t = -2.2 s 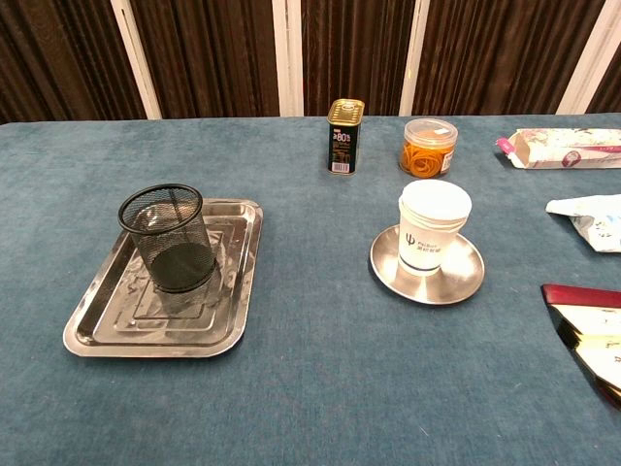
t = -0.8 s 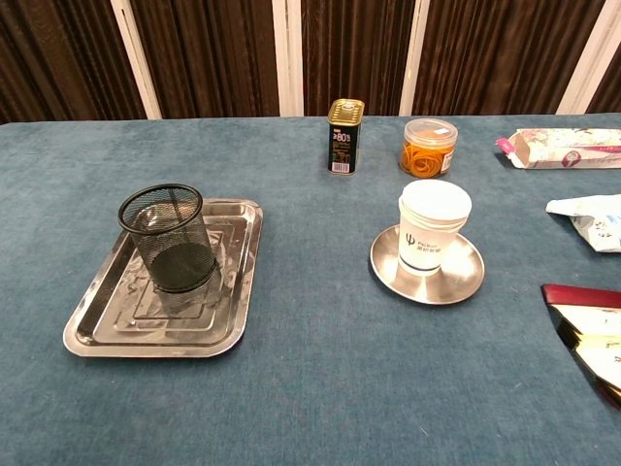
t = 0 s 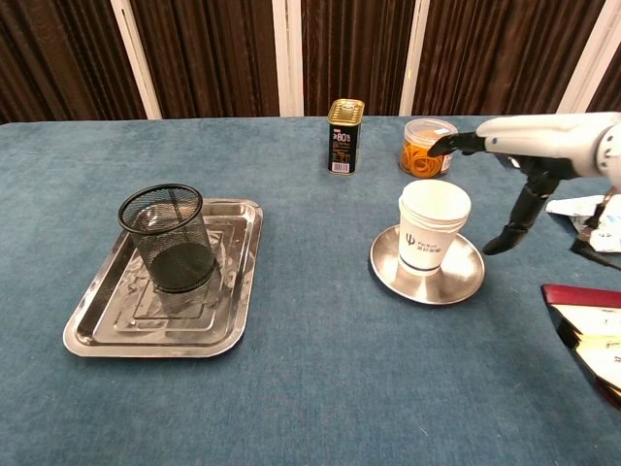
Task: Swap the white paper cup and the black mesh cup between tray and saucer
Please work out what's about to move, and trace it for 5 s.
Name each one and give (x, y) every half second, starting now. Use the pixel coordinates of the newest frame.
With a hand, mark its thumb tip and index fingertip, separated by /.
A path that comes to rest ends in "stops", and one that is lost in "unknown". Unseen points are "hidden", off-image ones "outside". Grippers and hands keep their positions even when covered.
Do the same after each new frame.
white paper cup: (431, 226) (431, 226) (427, 226) (400, 202) (354, 199) (337, 204) stops
left robot hand: outside outside outside outside outside outside outside outside outside (148, 262)/(200, 179) (175, 266)/(220, 190)
right robot hand: (484, 251)/(429, 154) (451, 248)/(407, 165) (435, 241)/(406, 179) (405, 214)/(385, 159) (356, 209)/(341, 156) (337, 216)/(314, 141) outside outside outside outside outside

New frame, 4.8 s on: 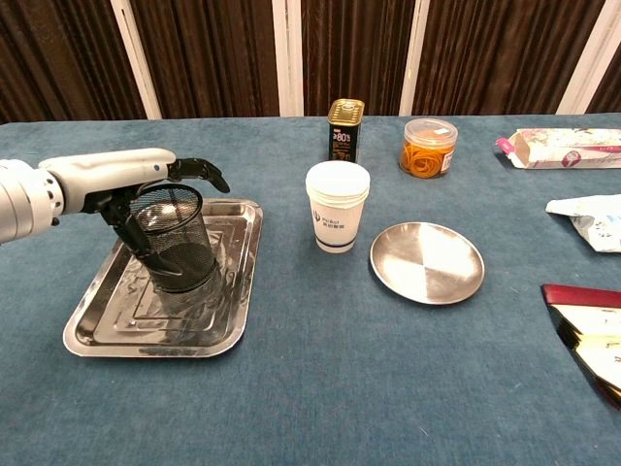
black mesh cup: (170, 237) (170, 237) (163, 242) (194, 227) (295, 251) (309, 276) stops
left robot hand: (180, 273)/(227, 190) (168, 255)/(209, 189) (171, 252)/(201, 209) (204, 230)/(230, 184) (315, 265)/(341, 215) (321, 295)/(357, 241) (325, 255)/(369, 182) (328, 214)/(365, 138) (346, 204)/(372, 135) (360, 217)/(387, 153) (346, 221)/(375, 169)

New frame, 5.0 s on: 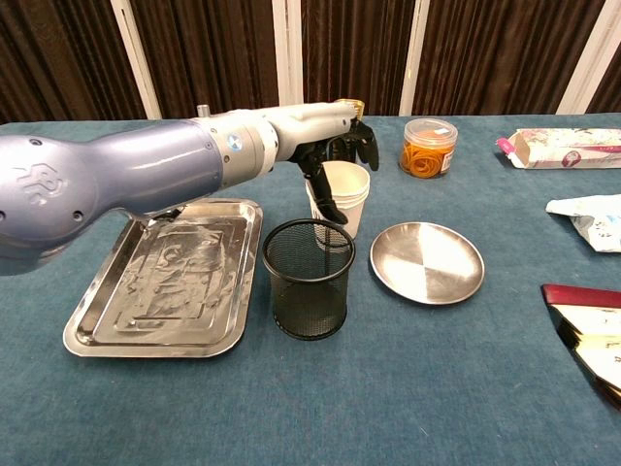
white paper cup: (337, 205) (327, 199) (311, 168) (223, 145) (175, 199) (177, 220) (178, 228) stops
left robot hand: (346, 221)/(375, 169) (337, 202)/(357, 166) (322, 165)/(338, 132) (226, 139)/(251, 106) (171, 194)/(199, 166) (162, 198)/(209, 148) (89, 114)/(144, 27) outside outside outside outside
right robot hand: outside outside outside outside outside outside outside outside (492, 292)/(397, 170) (359, 299)/(285, 189) (298, 294)/(236, 187)

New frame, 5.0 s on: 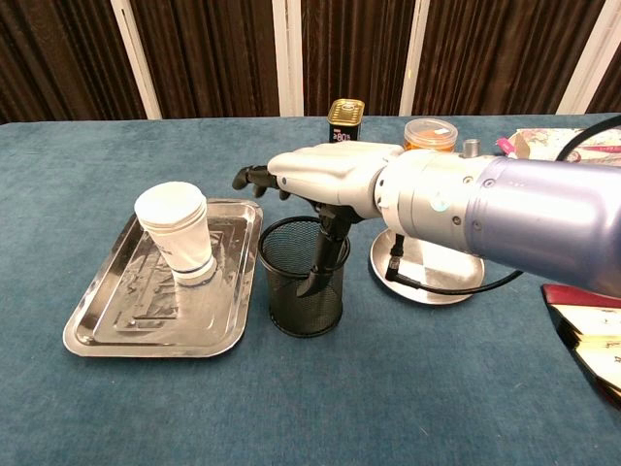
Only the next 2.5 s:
black mesh cup: (305, 275) (309, 272) (336, 242) (419, 192) (443, 212) (450, 228)
right robot hand: (298, 294)/(236, 187) (310, 296)/(261, 222) (338, 266)/(295, 201) (422, 209)/(383, 152) (450, 227)/(402, 164) (462, 241)/(401, 163)

